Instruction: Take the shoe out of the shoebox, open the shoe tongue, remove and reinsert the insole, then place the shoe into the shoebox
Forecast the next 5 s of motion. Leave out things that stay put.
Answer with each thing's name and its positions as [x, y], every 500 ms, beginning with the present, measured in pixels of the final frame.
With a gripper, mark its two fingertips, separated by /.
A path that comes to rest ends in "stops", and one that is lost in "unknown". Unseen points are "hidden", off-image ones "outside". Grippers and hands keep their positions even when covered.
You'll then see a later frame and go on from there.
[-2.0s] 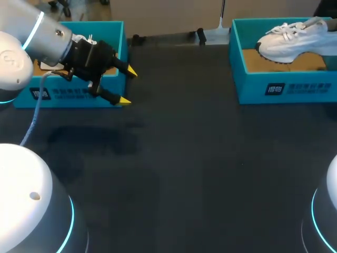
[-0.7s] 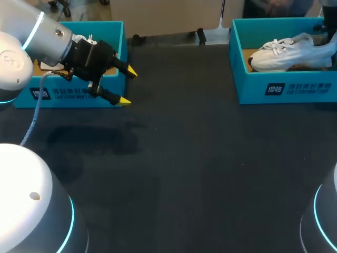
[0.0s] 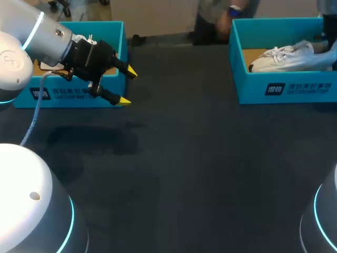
white sneaker: [293, 60] [294, 63] [294, 66] [295, 69] [294, 70] [293, 71] [295, 70] [298, 70] [298, 70] [295, 70] [295, 70]
robot's right gripper: [336, 56]/outside outside outside [336, 73]/outside [335, 76]/outside [332, 76]/outside [333, 71]/outside [335, 63]/outside [335, 67]/outside [332, 69]/outside [324, 70]/outside

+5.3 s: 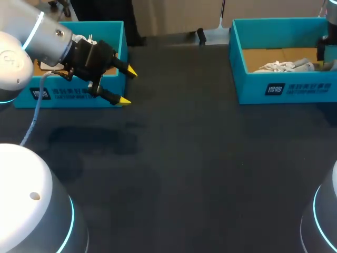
robot's left gripper: [134, 78]/[129, 102] [134, 78]/[129, 102] [134, 78]/[129, 102] [130, 71]/[119, 96] [131, 66]/[114, 89] [115, 66]/[91, 84] [97, 59]/[71, 66] [96, 65]/[72, 59] [88, 61]/[64, 54] [70, 49]/[47, 43] [61, 46]/[37, 40]
robot's right gripper: [324, 65]/outside [323, 51]/outside stops

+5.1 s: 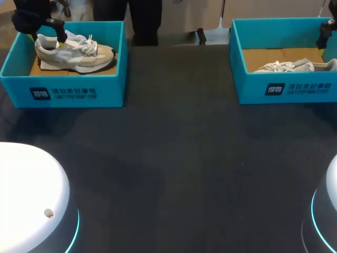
beige and white sneaker: [74, 54] [74, 54] [74, 54] [74, 54] [74, 54] [74, 54] [74, 54] [74, 54] [74, 54] [74, 53] [67, 45]
robot's left gripper: [61, 46]/[37, 40] [56, 39]/[31, 35] [48, 33]/[22, 31] [44, 34]/[20, 29] [47, 34]/[24, 30] [47, 37]/[26, 32] [42, 39]/[30, 37] [42, 44]/[32, 42] [43, 49]/[32, 48] [40, 52]/[35, 51] [33, 43]/[30, 43]

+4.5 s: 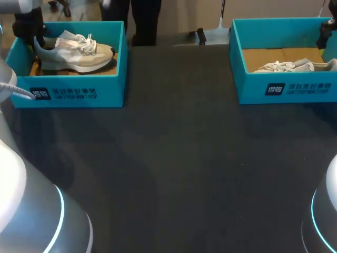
beige and white sneaker: [74, 53] [67, 45] [59, 25] [55, 18] [60, 20] [68, 23] [75, 27] [81, 33] [93, 41] [113, 53] [123, 61]
robot's left gripper: [40, 52]/[35, 51] [33, 43]/[30, 43] [23, 28]/[20, 27] [18, 20]/[14, 20] [22, 19]/[18, 18] [27, 21]/[22, 20] [24, 29]/[20, 28] [28, 32]/[24, 32] [43, 40]/[39, 39] [65, 56]/[59, 56] [80, 70]/[75, 70]

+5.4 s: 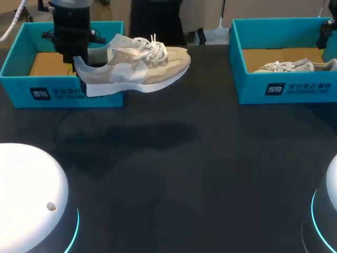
beige and white sneaker: [131, 67] [147, 80] [164, 92] [181, 104] [192, 111] [192, 117] [192, 131] [192, 145] [190, 151] stops
robot's left gripper: [79, 71]/[74, 71] [82, 76]/[77, 76] [106, 94]/[101, 94] [129, 108]/[124, 108] [137, 114]/[132, 113] [141, 115]/[136, 115] [145, 136]/[141, 136] [145, 148]/[141, 148] [146, 154]/[140, 154] [160, 148]/[135, 148] [162, 135]/[133, 139]

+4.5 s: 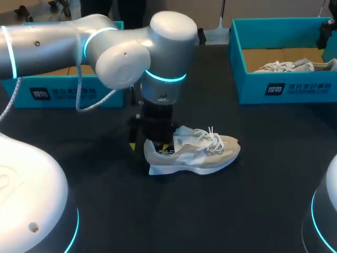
robot's left gripper: [160, 148]/[135, 148] [162, 135]/[133, 139] [146, 115]/[116, 126] [139, 113]/[111, 128] [122, 125]/[98, 145] [115, 126]/[97, 150] [107, 137]/[97, 162] [102, 136]/[100, 162] [104, 137]/[103, 163] [119, 139]/[120, 164] [125, 140]/[126, 163]

